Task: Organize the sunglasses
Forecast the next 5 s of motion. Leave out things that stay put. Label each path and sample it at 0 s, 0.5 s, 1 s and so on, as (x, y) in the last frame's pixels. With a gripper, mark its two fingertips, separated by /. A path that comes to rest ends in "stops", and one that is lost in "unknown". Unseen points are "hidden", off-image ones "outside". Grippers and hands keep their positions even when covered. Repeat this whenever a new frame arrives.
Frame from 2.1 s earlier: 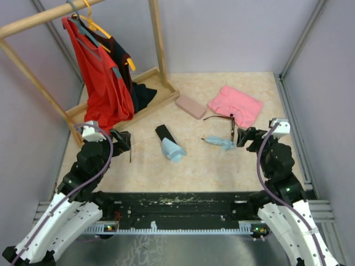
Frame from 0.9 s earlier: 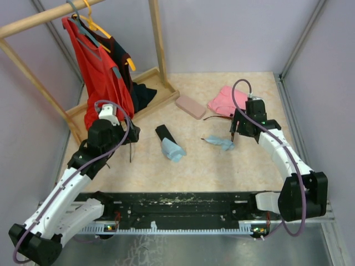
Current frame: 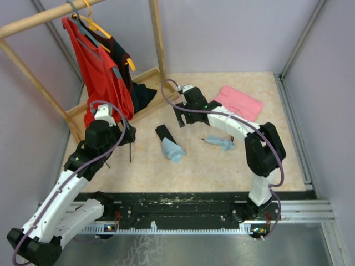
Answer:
light blue cleaning cloth: (173, 150) (173, 150) (173, 150) (173, 150) (173, 150) (174, 150) (179, 149) (189, 147) (196, 145) stops
robot's right gripper: (180, 123)/(195, 116) (189, 110)/(202, 101) (184, 120)/(197, 113) (180, 150)/(190, 142) (177, 152)/(186, 145) (181, 150)/(182, 149) (189, 146)/(190, 146) (202, 143)/(205, 141) (188, 136)/(199, 129) (173, 148)/(185, 140) (165, 146)/(178, 137)

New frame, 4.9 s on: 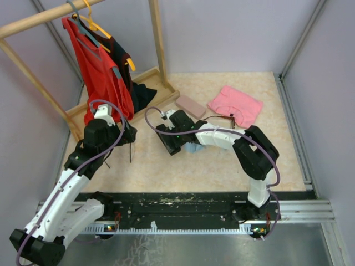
black folding glasses case: (168, 140) (168, 140) (168, 140) (168, 140) (171, 140) (175, 140) (170, 135) (168, 132) (167, 130) (163, 127) (159, 125)
robot's left gripper: (118, 132)/(135, 129) (118, 132)/(134, 129) (117, 132)/(134, 129) (118, 132)/(135, 129) (119, 132)/(135, 129) (132, 137)/(145, 133) (148, 138)/(160, 134) (158, 139)/(165, 137) (162, 136)/(167, 135) (162, 135)/(163, 135) (155, 127)/(157, 127)
robot's right gripper: (167, 148)/(180, 139) (164, 146)/(175, 138) (165, 146)/(174, 140) (164, 144)/(173, 139) (166, 144)/(174, 139) (172, 141)/(180, 140) (170, 135)/(175, 136) (170, 130)/(174, 132) (169, 129)/(173, 131) (171, 131)/(179, 132) (185, 132)/(198, 131)

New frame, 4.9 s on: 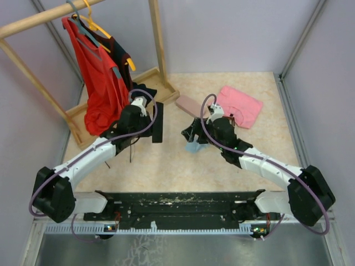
black folding glasses case: (158, 122) (167, 142) (162, 141) (162, 141) (162, 141) (162, 141) (170, 141) (173, 142) (174, 142) (176, 145) (178, 147)
robot's left gripper: (155, 128)/(156, 128) (154, 137)/(159, 139) (155, 134)/(165, 140) (150, 139)/(161, 140) (144, 163)/(150, 162) (141, 159)/(146, 158) (151, 145)/(155, 144) (151, 144)/(156, 143) (156, 144)/(157, 144) (158, 145)/(158, 145) (161, 143)/(161, 143)
robot's right gripper: (183, 132)/(195, 131) (196, 132)/(209, 132) (203, 139)/(217, 140) (196, 136)/(209, 135) (174, 129)/(182, 126) (173, 132)/(180, 130) (181, 147)/(191, 143) (184, 135)/(193, 132) (175, 143)/(176, 143) (176, 151)/(176, 151) (178, 154)/(178, 154)

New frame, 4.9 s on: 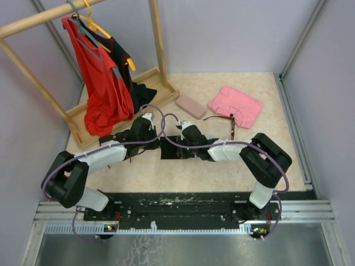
black folding glasses case: (177, 147) (179, 147) (179, 147) (179, 147) (180, 146) (180, 145) (180, 145) (180, 145) (180, 145) (178, 142) (178, 137)
robot's left gripper: (161, 143)/(161, 143) (163, 140)/(163, 140) (171, 138)/(171, 138) (176, 138)/(176, 138) (175, 140)/(175, 140) (170, 131)/(170, 131) (157, 136)/(162, 135) (160, 147)/(165, 147) (160, 147)/(165, 147) (157, 141)/(162, 141) (151, 133)/(157, 132)
robot's right gripper: (178, 154)/(178, 154) (177, 153)/(178, 153) (178, 153)/(178, 153) (178, 153)/(178, 153) (178, 153)/(178, 153) (175, 148)/(179, 146) (189, 135)/(195, 133) (196, 146)/(201, 145) (195, 143)/(197, 142) (193, 136)/(193, 136) (190, 130)/(194, 129)

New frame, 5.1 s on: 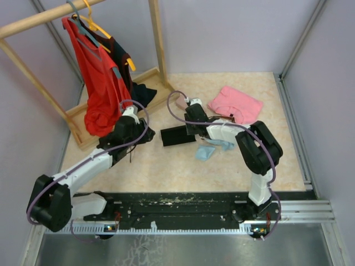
light blue cleaning cloth: (220, 142) (220, 142) (220, 142) (220, 142) (220, 142) (219, 139) (210, 140) (185, 151) (176, 161) (183, 165) (187, 167)
robot's left gripper: (147, 133)/(154, 132) (143, 133)/(151, 132) (145, 136)/(152, 134) (146, 136)/(152, 135) (146, 136)/(153, 135) (146, 136)/(152, 135) (142, 135)/(149, 134) (134, 137)/(144, 134) (123, 135)/(135, 131) (137, 144)/(146, 142) (159, 159)/(167, 158)
robot's right gripper: (190, 129)/(196, 128) (211, 131)/(218, 131) (230, 146)/(237, 149) (228, 143)/(232, 145) (228, 143)/(231, 144) (230, 141)/(230, 141) (215, 131)/(215, 131) (185, 144)/(186, 144) (174, 158)/(175, 158) (194, 159)/(195, 159) (199, 159)/(203, 160)

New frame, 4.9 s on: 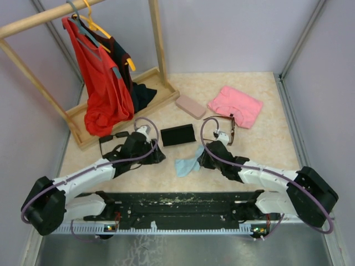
robot's left gripper: (156, 157)/(165, 156) (169, 169)/(176, 170) (176, 172)/(183, 173) (176, 174)/(182, 175) (177, 175)/(182, 176) (179, 176)/(180, 176) (179, 174)/(179, 174) (175, 173)/(175, 173) (176, 173)/(176, 173) (175, 170)/(175, 170) (173, 164)/(173, 164)
robot's right gripper: (199, 159)/(202, 160) (203, 159)/(210, 160) (210, 161)/(217, 162) (212, 164)/(218, 165) (211, 164)/(217, 166) (211, 165)/(217, 166) (207, 169)/(214, 170) (194, 166)/(201, 166) (194, 169)/(201, 169) (196, 163)/(200, 163) (189, 153)/(193, 153)

